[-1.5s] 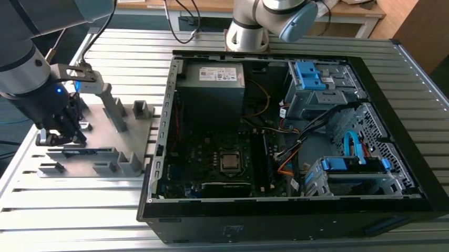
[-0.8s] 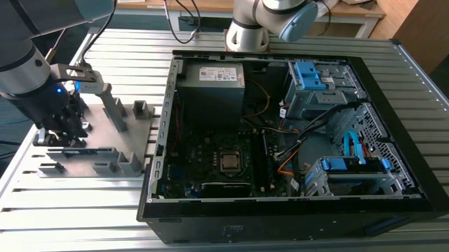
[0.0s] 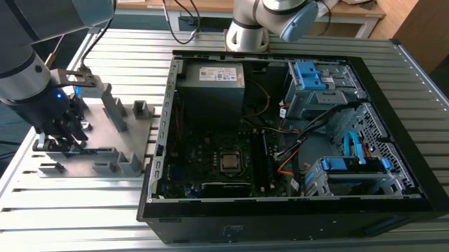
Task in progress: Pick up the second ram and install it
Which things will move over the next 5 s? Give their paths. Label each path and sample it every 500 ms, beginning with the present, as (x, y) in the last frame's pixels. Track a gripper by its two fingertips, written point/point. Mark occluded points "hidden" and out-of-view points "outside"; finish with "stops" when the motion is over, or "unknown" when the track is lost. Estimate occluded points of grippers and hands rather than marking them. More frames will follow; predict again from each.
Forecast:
gripper: (82, 140)/(77, 150) (83, 143)/(79, 153) (85, 145)/(81, 155) (87, 147)/(83, 157) (87, 147)/(83, 157) (87, 147)/(83, 157) (87, 148)/(83, 157) (86, 151)/(85, 153) stops

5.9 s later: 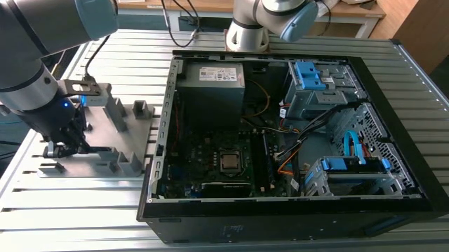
RAM stick: (79, 150) (77, 149) (75, 147) (74, 146) (73, 145) (71, 143) (70, 142) (68, 140) (67, 138) (65, 136) (64, 135)
gripper: (84, 150)/(84, 151) (83, 148)/(82, 150) (82, 147)/(81, 148) (81, 145)/(80, 147) (80, 144)/(79, 146) (78, 142)/(78, 144) (77, 141)/(76, 142) (75, 139)/(75, 140) (74, 137)/(73, 139) (73, 135)/(72, 137) (71, 134)/(71, 135)

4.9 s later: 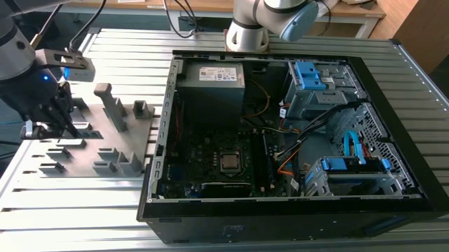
RAM stick: (64, 135) (62, 134) (61, 132) (60, 130) (58, 129) (57, 128) (56, 127) (55, 126) (54, 124) (52, 123) (51, 121)
gripper: (72, 134)/(71, 136) (70, 133)/(70, 134) (69, 131)/(68, 132) (68, 130)/(67, 131) (67, 129)/(66, 130) (66, 127)/(65, 129) (65, 126)/(64, 128) (64, 124)/(63, 126) (62, 123)/(62, 124) stops

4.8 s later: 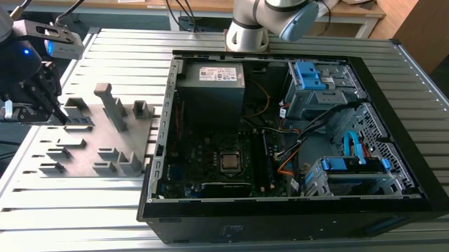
RAM stick: (51, 122) (50, 121) (49, 120) (48, 118) (46, 116) (44, 114) (43, 112) (42, 111) (40, 109) (39, 107) (36, 103)
gripper: (61, 121)/(60, 122) (60, 120)/(59, 121) (59, 118)/(58, 120) (58, 117)/(57, 119) (56, 115)/(55, 117) (54, 113)/(54, 115) (53, 111)/(52, 113) (52, 110)/(51, 111) (50, 108)/(49, 110) (49, 107)/(48, 109) (46, 103)/(46, 105)

